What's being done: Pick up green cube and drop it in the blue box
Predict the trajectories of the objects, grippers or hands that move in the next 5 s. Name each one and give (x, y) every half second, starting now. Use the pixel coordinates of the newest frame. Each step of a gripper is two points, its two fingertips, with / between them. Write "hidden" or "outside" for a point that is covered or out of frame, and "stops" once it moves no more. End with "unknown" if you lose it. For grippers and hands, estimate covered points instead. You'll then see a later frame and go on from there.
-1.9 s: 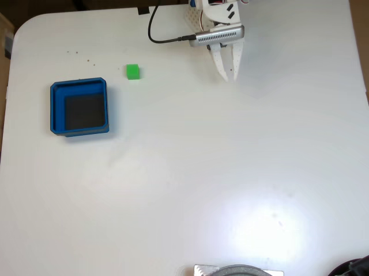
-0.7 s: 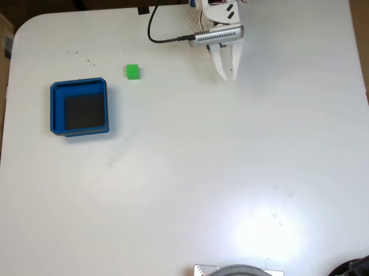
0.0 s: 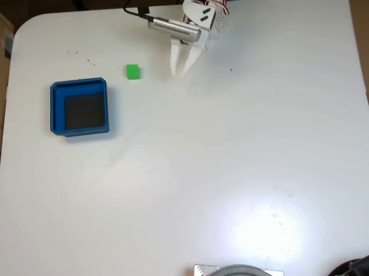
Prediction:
white robot gripper: (174, 76)/(182, 77) (152, 66)/(157, 68) (138, 55)/(142, 58) (130, 48)/(134, 51) (129, 48)/(132, 51) (127, 48)/(131, 51) (131, 44)/(135, 47) (139, 37)/(142, 40) (141, 34)/(144, 37) (141, 34)/(144, 37) (139, 32)/(147, 43)

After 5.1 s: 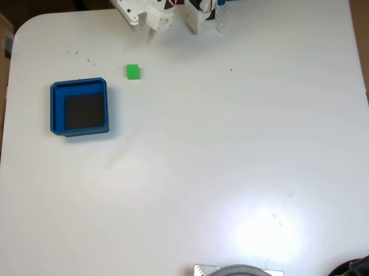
white robot gripper: (138, 32)/(148, 45) (129, 36)/(136, 52) (123, 47)/(130, 64) (125, 57)/(133, 73) (127, 57)/(133, 73) (127, 56)/(133, 72) (129, 58)/(134, 73) (130, 61)/(135, 75) (131, 63)/(136, 77) (131, 65)/(136, 79) (131, 66)/(137, 80)

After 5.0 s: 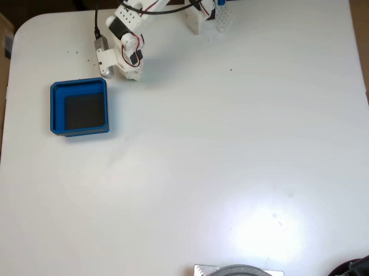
green cube: hidden (133, 74) (133, 74) (132, 74) (117, 67) (110, 55) (107, 54) (96, 62) (84, 81) (77, 105) (80, 106)
white robot gripper: (131, 66)/(137, 80) (130, 69)/(134, 82) (129, 69)/(132, 82) (129, 68)/(132, 81) (116, 62)/(116, 73) (109, 50)/(109, 62) (104, 50)/(110, 61) (93, 57)/(101, 69) (80, 76)/(88, 87) (74, 101)/(82, 112) (76, 102)/(84, 113)

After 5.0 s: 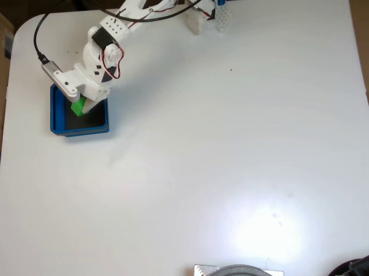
green cube: (80, 106) (82, 111) (85, 117) (87, 120) stops
white robot gripper: (76, 102)/(84, 113) (73, 99)/(83, 112) (70, 96)/(82, 112) (70, 83)/(83, 101) (78, 56)/(92, 73) (103, 32)/(118, 46) (119, 30)/(132, 43) (130, 38)/(140, 45) (142, 52)/(145, 54) (164, 72)/(170, 73) (199, 77)/(205, 77)

